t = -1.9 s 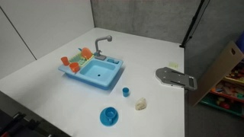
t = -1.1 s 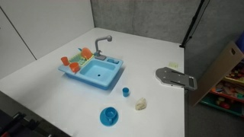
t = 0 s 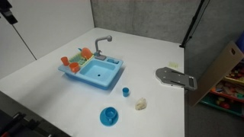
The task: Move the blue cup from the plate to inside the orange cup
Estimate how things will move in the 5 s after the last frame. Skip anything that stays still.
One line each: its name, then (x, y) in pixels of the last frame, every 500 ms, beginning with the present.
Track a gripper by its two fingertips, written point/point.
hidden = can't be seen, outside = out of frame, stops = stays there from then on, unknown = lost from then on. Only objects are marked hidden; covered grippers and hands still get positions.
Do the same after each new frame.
gripper: (13, 24)/outside (30, 25)/(17, 19) (46, 29)/(35, 21) (63, 35)/(52, 28) (74, 43)/(63, 36) (82, 50)/(72, 42) (90, 57)/(81, 48) (91, 57)/(81, 49) (94, 62)/(84, 54) (103, 70)/(92, 61) (114, 77)/(103, 68)

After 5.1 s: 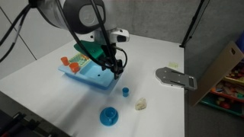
gripper: (116, 79)/(105, 71) (120, 88)/(108, 80) (122, 90)/(110, 83) (124, 91)/(111, 84) (128, 101)/(114, 93) (128, 109)/(113, 102) (128, 116)/(112, 108) (126, 119)/(111, 112) (125, 119)/(112, 113) (120, 117)/(116, 116) (120, 115)/(119, 114)

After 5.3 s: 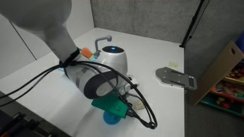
blue cup with handle: (113, 111) (112, 104) (107, 94) (99, 80) (94, 70) (94, 69) (93, 66) (85, 60) (78, 59) (71, 58) (65, 58)
gripper: (120, 114)/(119, 113) (119, 108)/(118, 108) (113, 96)/(112, 96) (105, 83)/(104, 82) (101, 71)/(100, 71) (101, 72)/(100, 71) (100, 69)/(99, 68) (92, 62)/(91, 62) (81, 57)/(80, 57) (73, 56)/(72, 56) (71, 59)/(71, 59)

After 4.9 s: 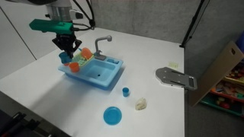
blue cup with handle: (65, 58) (66, 58) (67, 57) (69, 59) (70, 60) (71, 62) (71, 63) (72, 65) (71, 65) (71, 64) (72, 62)
gripper: (71, 58)/(70, 58) (71, 59)/(70, 58) (72, 57)/(71, 57) (74, 59)/(73, 59) (76, 62)/(75, 62) (76, 62)/(75, 62) (76, 64)/(76, 64) (76, 66)/(76, 66) (76, 66)/(75, 66) (76, 65)/(75, 65) (77, 62)/(76, 62)

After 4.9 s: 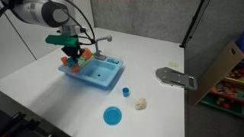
gripper: (77, 63)/(76, 63) (77, 61)/(76, 61) (77, 62)/(77, 62) (77, 64)/(76, 64) (77, 64)/(76, 64) (77, 64)/(77, 64) (78, 64)/(77, 64) (78, 65)/(77, 64) (82, 65)/(73, 63) (85, 61)/(72, 59) (87, 53)/(73, 50)

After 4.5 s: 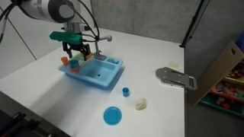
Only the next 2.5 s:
gripper: (85, 61)/(72, 58) (87, 52)/(74, 49) (86, 45)/(71, 43) (76, 44)/(59, 42) (62, 32)/(42, 29) (55, 18)/(35, 15)

